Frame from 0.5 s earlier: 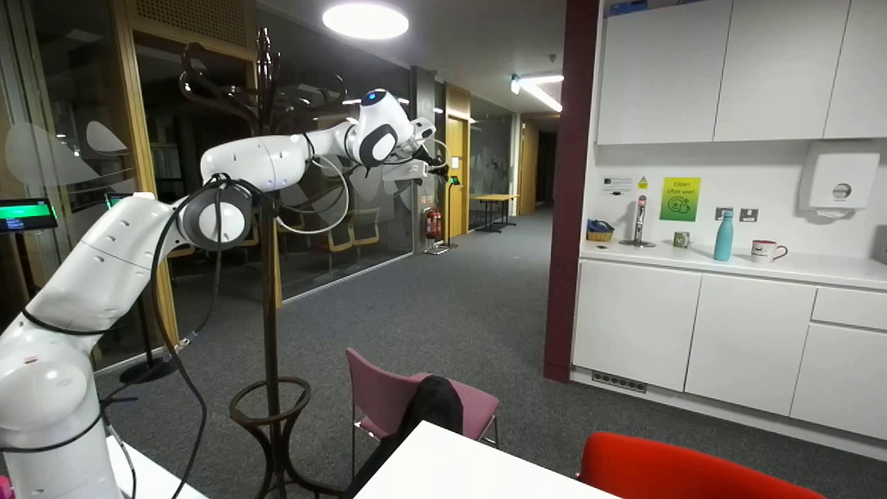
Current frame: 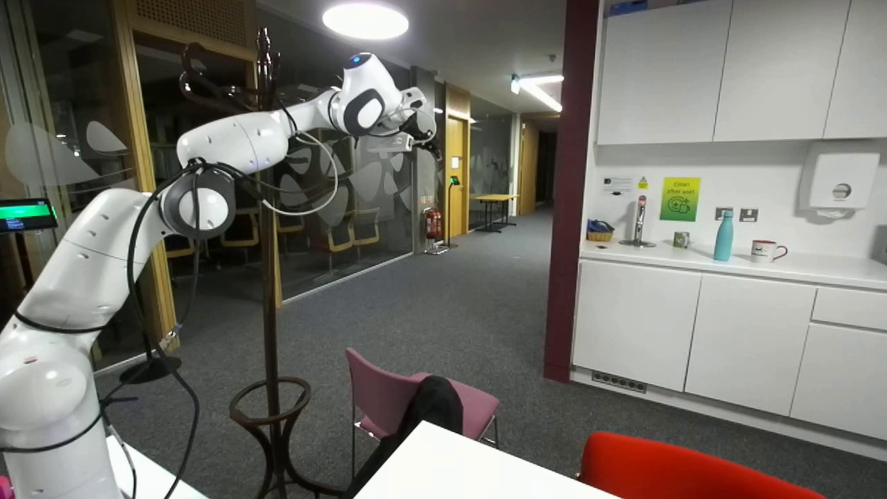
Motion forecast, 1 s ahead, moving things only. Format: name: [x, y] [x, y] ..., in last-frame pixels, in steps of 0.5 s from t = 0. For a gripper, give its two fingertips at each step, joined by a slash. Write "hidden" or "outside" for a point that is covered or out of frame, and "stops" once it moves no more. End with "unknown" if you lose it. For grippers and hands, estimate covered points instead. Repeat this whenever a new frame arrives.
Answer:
gripper: [439, 159]/[416, 160] [418, 145]/[394, 146] [399, 139]/[375, 141]

